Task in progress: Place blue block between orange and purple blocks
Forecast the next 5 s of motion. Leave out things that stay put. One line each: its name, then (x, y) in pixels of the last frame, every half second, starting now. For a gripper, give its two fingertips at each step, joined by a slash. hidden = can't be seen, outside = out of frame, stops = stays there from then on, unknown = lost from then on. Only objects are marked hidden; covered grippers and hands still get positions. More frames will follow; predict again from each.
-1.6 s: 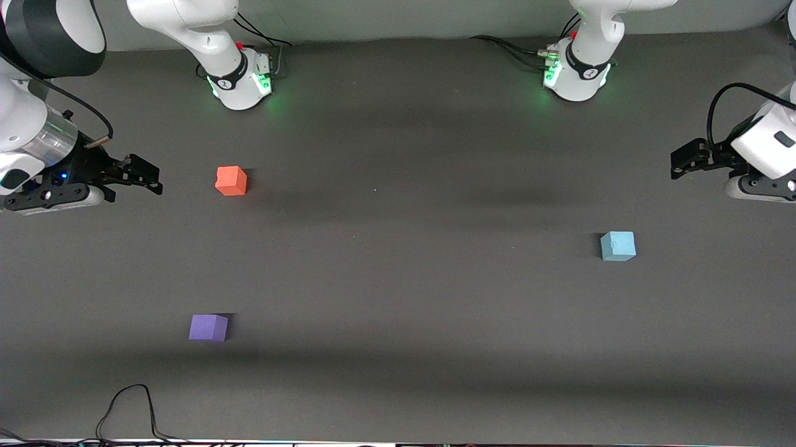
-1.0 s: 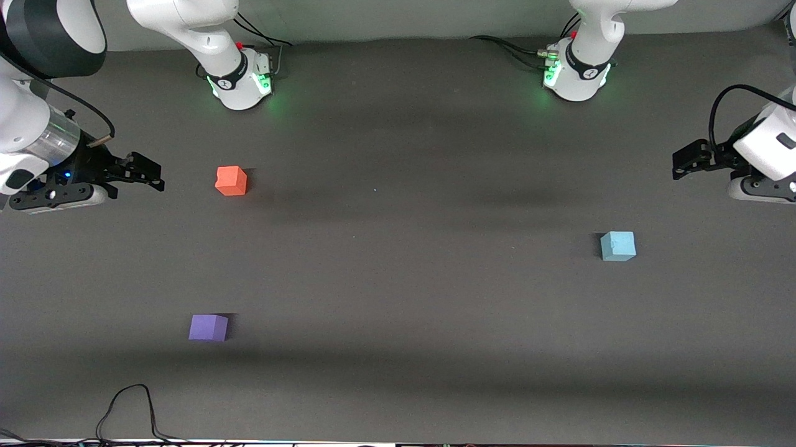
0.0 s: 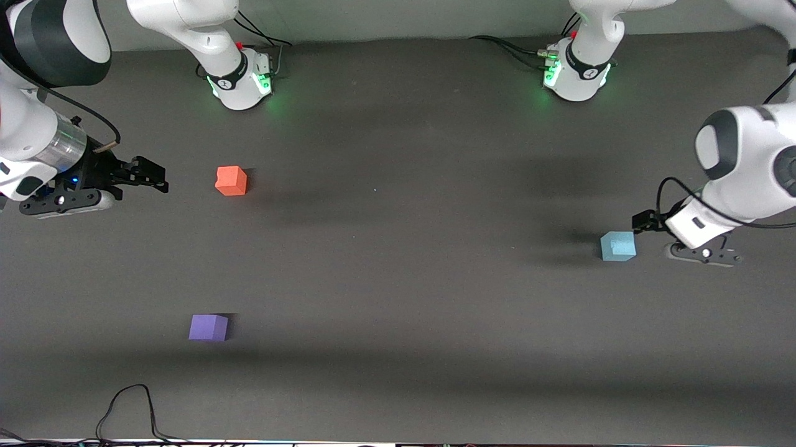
light blue block: (618, 246) (618, 246) (618, 246) (624, 245) (642, 239) (544, 233) hidden hidden hidden (378, 220) hidden
robot's left gripper: (636, 231)/(677, 236) (610, 247)/(646, 252) (606, 248)/(634, 252) (611, 248)/(631, 251) (637, 242)/(661, 244) (526, 236)/(551, 233) (389, 215)/(411, 211) (367, 220)/(386, 217) (368, 223)/(385, 221) (359, 224)/(391, 220) (398, 246)/(437, 237)
robot's right gripper: (124, 196)/(166, 189) (124, 196)/(166, 189) (127, 197)/(168, 190) (128, 197)/(170, 191) (131, 197)/(172, 190) (132, 197)/(173, 190) (132, 198)/(173, 191) (132, 198)/(173, 191) (131, 197)/(172, 191) (132, 196)/(173, 190) (144, 195)/(183, 187)

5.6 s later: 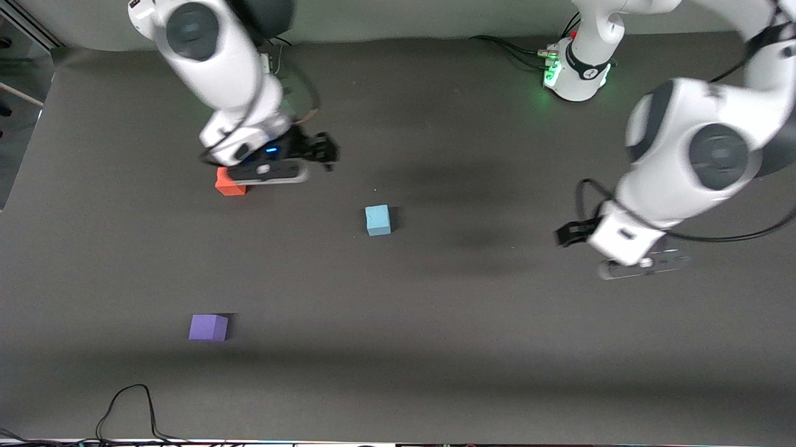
light blue block: (378, 220) (378, 220) (378, 220) (378, 220) (378, 220) (378, 220) (378, 220) (375, 219) (361, 212) hidden (117, 180)
robot's left gripper: (567, 242)/(611, 235) (652, 215)/(700, 214) (671, 186)/(723, 187) (667, 182)/(720, 184) (670, 187)/(724, 189) stops
robot's right gripper: (286, 169)/(329, 167) (328, 181)/(369, 180) (352, 202)/(387, 201) (365, 216)/(397, 214) (367, 219)/(398, 217) (366, 221)/(397, 219) (367, 222)/(397, 220) (370, 224)/(390, 223) (346, 214)/(368, 214) (293, 173)/(319, 169) (155, 183)/(183, 178)

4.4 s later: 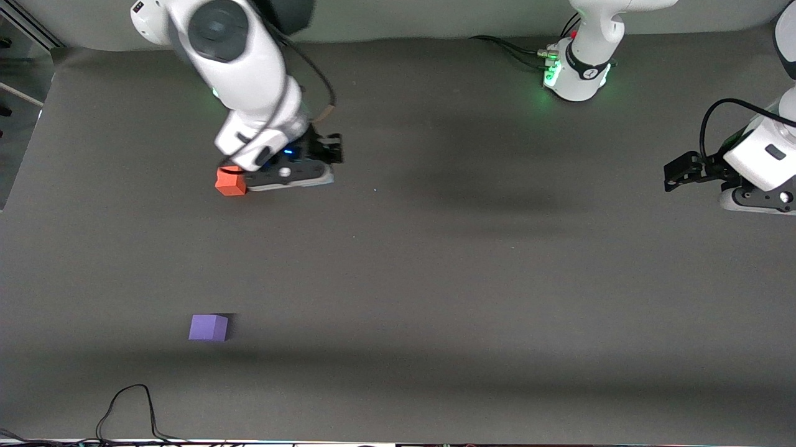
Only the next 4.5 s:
light blue block: hidden hidden (108, 181) (96, 189) (127, 208) (166, 225) (205, 241) (215, 246) stops
robot's right gripper: (303, 173)/(330, 170) (171, 182)/(198, 177) (100, 189)/(125, 183) (93, 193)/(116, 188) (127, 223)/(149, 219) (175, 254)/(192, 251) (207, 250)/(223, 250) (208, 250)/(230, 249) (193, 246)/(223, 245) (146, 208)/(185, 202)

